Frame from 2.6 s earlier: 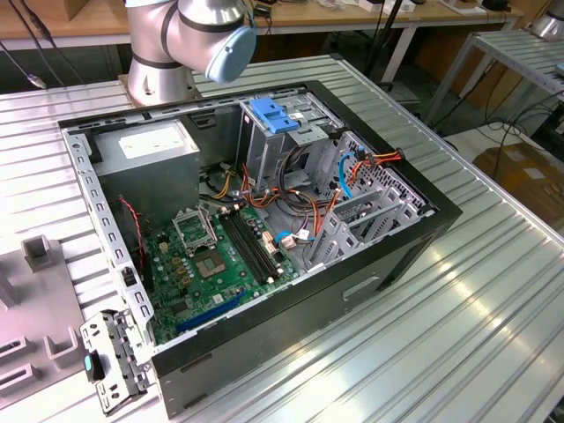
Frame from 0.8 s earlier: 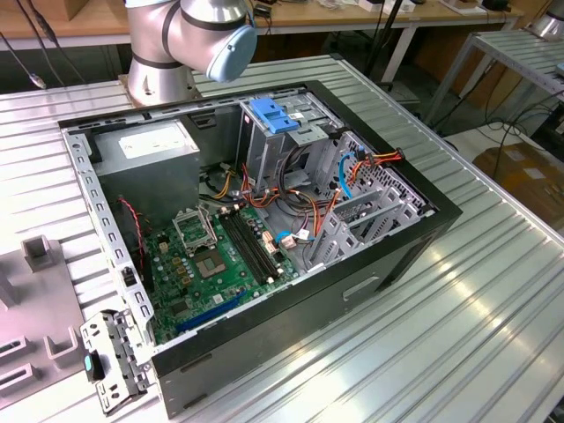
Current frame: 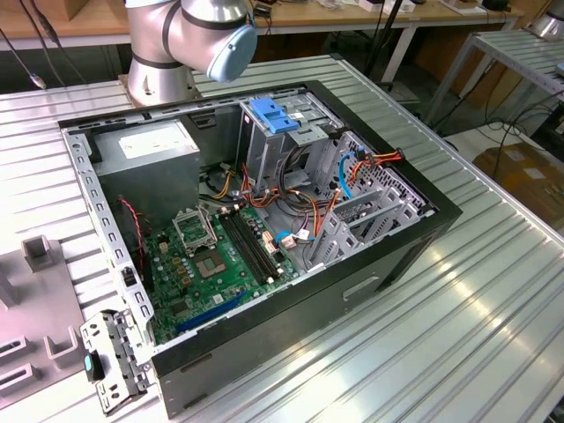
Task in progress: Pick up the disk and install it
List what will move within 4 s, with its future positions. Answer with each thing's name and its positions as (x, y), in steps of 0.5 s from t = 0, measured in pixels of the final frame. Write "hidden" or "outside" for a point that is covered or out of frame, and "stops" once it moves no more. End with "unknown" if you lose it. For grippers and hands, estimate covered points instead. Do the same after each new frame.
hard disk in blue caddy: hidden hidden hidden hidden hidden hidden (23, 71) (30, 69) (35, 67)

